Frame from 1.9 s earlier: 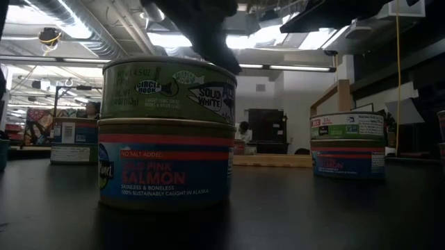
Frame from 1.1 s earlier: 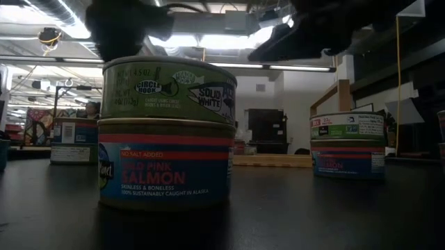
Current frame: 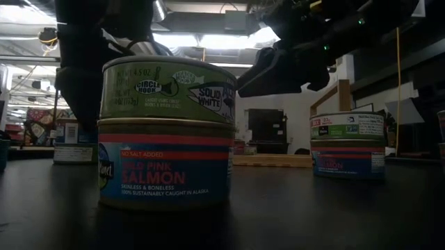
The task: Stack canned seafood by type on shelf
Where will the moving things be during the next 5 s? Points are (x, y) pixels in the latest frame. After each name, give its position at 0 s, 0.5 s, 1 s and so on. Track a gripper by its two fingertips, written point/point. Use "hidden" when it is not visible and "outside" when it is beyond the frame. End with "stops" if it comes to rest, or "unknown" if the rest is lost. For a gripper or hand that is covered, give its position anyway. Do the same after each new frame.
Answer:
blue salmon can: (77, 131) (78, 131) (78, 131) (78, 131) (77, 131) (77, 131) (82, 131) (96, 128) (107, 126) (110, 126) (111, 126)
green and white tuna can: (76, 153) (76, 153) (76, 153) (77, 153) (77, 153) (76, 153) (81, 153) (89, 153) stops
left gripper: (90, 132)/(85, 123) (92, 132)/(86, 123) (96, 131)/(89, 123) (99, 129)/(93, 122) (93, 131)/(88, 123) (91, 133)/(85, 124) (97, 131)/(91, 123) (111, 125)/(104, 118) (119, 122)/(112, 116) (122, 122)/(115, 116) (123, 122)/(116, 116)
right gripper: (240, 97)/(236, 88) (240, 97)/(236, 88) (240, 97)/(236, 88) (240, 97)/(236, 88) (240, 97)/(236, 88) (240, 97)/(236, 88) (240, 97)/(236, 88) (237, 92)/(232, 83) (218, 94)/(211, 83) (197, 103)/(188, 91) (180, 112)/(171, 101)

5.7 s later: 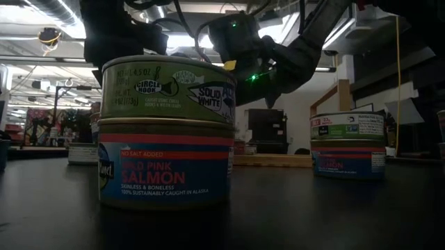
left gripper: (125, 122)/(118, 116) (127, 122)/(120, 116) (129, 122)/(122, 116) (134, 119)/(127, 113) (138, 109)/(131, 105) (140, 91)/(132, 88) (147, 80)/(139, 77) (158, 80)/(150, 77) (168, 80)/(161, 78) (172, 84)/(165, 82) (172, 87)/(165, 85)
right gripper: (156, 125)/(146, 115) (154, 125)/(144, 115) (149, 131)/(138, 121) (145, 130)/(136, 121) (143, 128)/(135, 120) (148, 122)/(140, 115) (162, 119)/(153, 112) (180, 123)/(172, 115) (198, 126)/(191, 119) (205, 130)/(198, 123) (207, 132)/(200, 125)

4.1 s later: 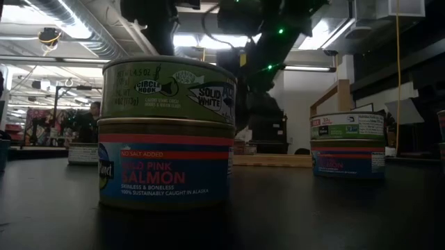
left gripper: (170, 80)/(163, 78) (172, 86)/(165, 84) (172, 87)/(165, 85) (172, 87)/(165, 85) (172, 87)/(165, 85) (172, 87)/(165, 85) (173, 86)/(167, 84) (178, 85)/(171, 83) (183, 85)/(176, 84) (196, 89)/(190, 88) (210, 93)/(204, 92)
right gripper: (202, 126)/(195, 119) (206, 131)/(199, 124) (207, 132)/(200, 125) (215, 135)/(208, 128) (221, 136)/(214, 129) (226, 136)/(219, 129) (229, 136)/(222, 129) stops

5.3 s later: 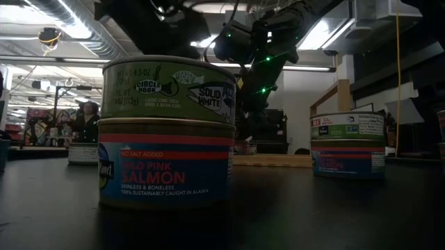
left gripper: (218, 95)/(212, 95) (211, 87)/(205, 87) (215, 91)/(209, 91) (198, 96)/(192, 96) (151, 98)/(146, 98) (132, 101)/(128, 101) (130, 101)/(125, 101) stops
right gripper: (229, 136)/(222, 129) (229, 136)/(222, 129) (229, 136)/(222, 129) (229, 136)/(222, 129) (228, 136)/(221, 128) (227, 136)/(219, 126) (231, 137)/(220, 126) (235, 137)/(222, 126) (239, 137)/(226, 126) stops

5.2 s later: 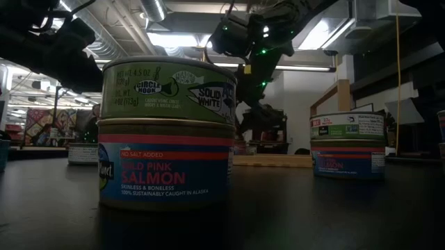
left gripper: (128, 101)/(123, 101) (128, 101)/(123, 101) (135, 80)/(130, 79) (141, 59)/(137, 56) (172, 31)/(168, 28) (250, 7)/(245, 4) (326, 27)/(322, 22) (334, 84)/(332, 77) (327, 106)/(329, 97) (324, 124)/(327, 110) (324, 126)/(327, 114)
right gripper: (238, 133)/(225, 124) (244, 135)/(231, 125) (264, 114)/(252, 103) (285, 92)/(274, 81) (324, 72)/(310, 65) (377, 61)/(358, 58) (394, 67)/(376, 64) (382, 88)/(363, 82) (365, 95)/(352, 84) (355, 99)/(346, 85) (375, 97)/(349, 90)

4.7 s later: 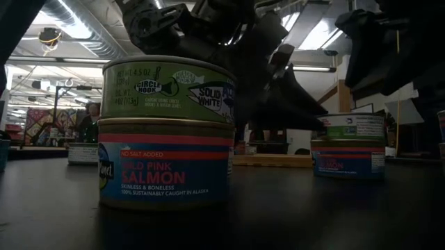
green and white tuna can: (348, 126) (333, 126) (330, 125) (330, 121) (336, 122) (347, 127) (385, 155) (394, 162) stops
blue salmon can: (348, 159) (337, 158) (334, 158) stops
left gripper: (325, 128)/(328, 112) (324, 124)/(327, 115) (323, 124)/(326, 116) (323, 125)/(327, 116) (321, 130)/(325, 122) (315, 137)/(320, 131) (319, 128)/(323, 121) (320, 131)/(323, 117) (327, 119)/(330, 107) (336, 104)/(339, 94) (343, 91)/(346, 84)
right gripper: (355, 99)/(346, 85) (388, 96)/(352, 92) (392, 104)/(355, 98) (388, 109)/(356, 100) (386, 105)/(355, 100) (386, 98)/(355, 99) (391, 101)/(355, 95) (393, 103)/(357, 95) (400, 120)/(371, 111) (408, 140)/(388, 130) (412, 159)/(399, 147)

